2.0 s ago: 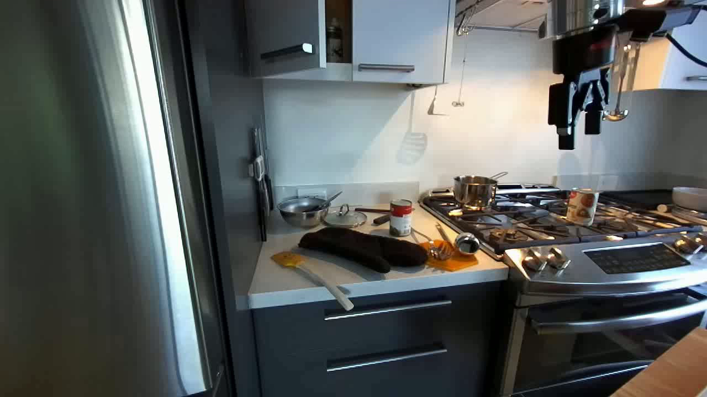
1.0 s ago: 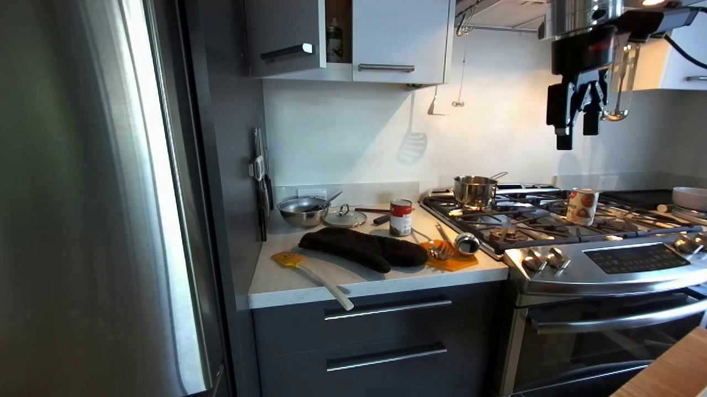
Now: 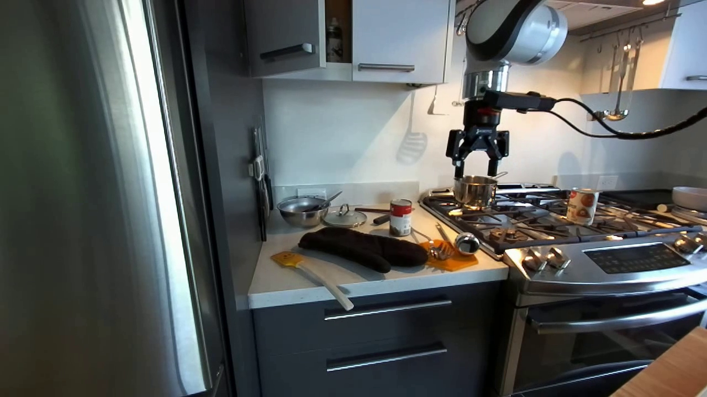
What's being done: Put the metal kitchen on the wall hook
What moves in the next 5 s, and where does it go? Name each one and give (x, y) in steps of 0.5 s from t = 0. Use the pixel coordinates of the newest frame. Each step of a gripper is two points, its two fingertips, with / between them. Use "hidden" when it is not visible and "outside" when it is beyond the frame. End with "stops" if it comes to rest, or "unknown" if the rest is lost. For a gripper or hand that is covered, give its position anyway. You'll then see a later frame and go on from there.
gripper: (491, 177)/(461, 179) (467, 183)/(438, 184) (467, 181)/(438, 183) (459, 195)/(431, 197) (454, 211)/(426, 213) (450, 222)/(422, 224) (450, 222)/(422, 229) (449, 218)/(423, 231) (446, 218)/(422, 234) (447, 217)/(424, 233) (446, 221)/(425, 240)

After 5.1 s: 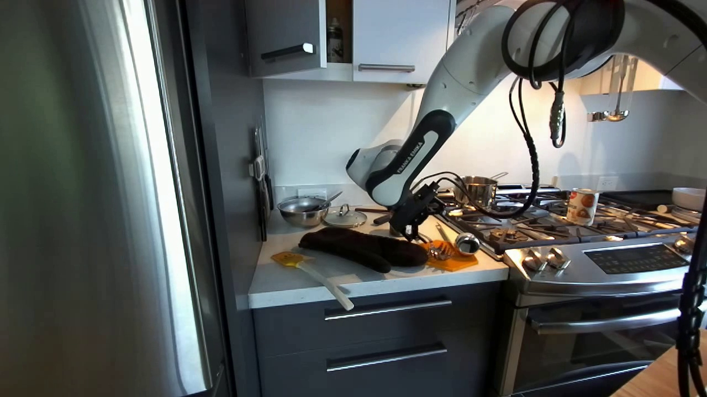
metal pasta server spoon: (434, 247) (434, 247) (435, 246) (436, 245) (437, 244) (437, 244) (437, 244) (437, 244) (437, 242) (431, 233) (439, 218)
gripper: (447, 220)/(426, 240) (449, 220)/(431, 242) (444, 224)/(432, 240) (441, 227)/(433, 238) (439, 229)/(435, 235) (443, 224)/(433, 239) (450, 226)/(443, 239) (451, 231)/(445, 241) (446, 237)/(446, 238) (441, 230)/(441, 231) (446, 214)/(446, 215)

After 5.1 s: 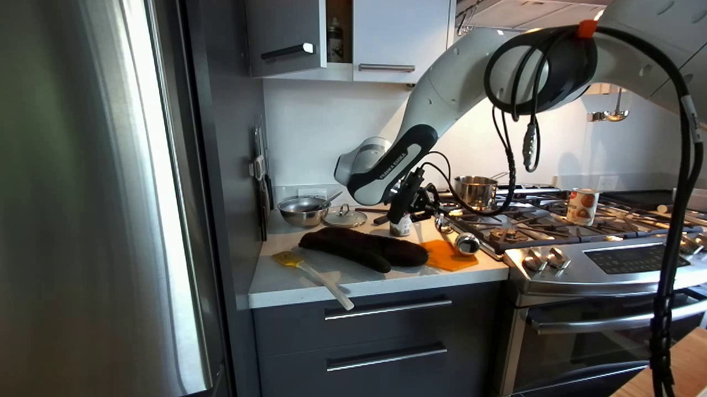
metal pasta server spoon: (440, 216) (454, 195) (481, 181) (502, 159) (508, 131) (510, 121) (510, 116) (504, 105) (495, 95) (486, 92) (481, 95)
gripper: (447, 212)/(447, 213) (459, 192)/(458, 192) (495, 178)/(494, 179) (515, 151)/(514, 152) (508, 111)/(507, 112) (518, 106)/(517, 106) (518, 107)/(517, 108) (512, 90)/(511, 91) (503, 77)/(501, 78) (492, 75)/(491, 76) (487, 80)/(485, 80)

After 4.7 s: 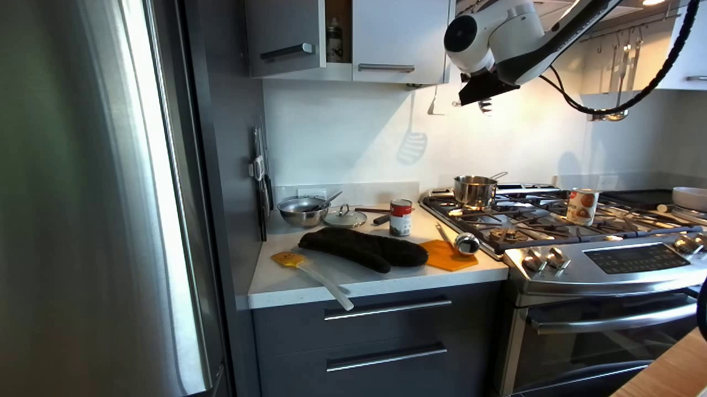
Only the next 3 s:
metal pasta server spoon: (484, 93) (480, 96) (479, 98) (473, 104) (463, 107) stops
gripper: (490, 77)/(488, 77) (485, 81)/(484, 81) (484, 83)/(483, 83) (478, 86)/(476, 86) (485, 83)/(470, 88) (496, 88)/(467, 99) (502, 103)/(472, 117)

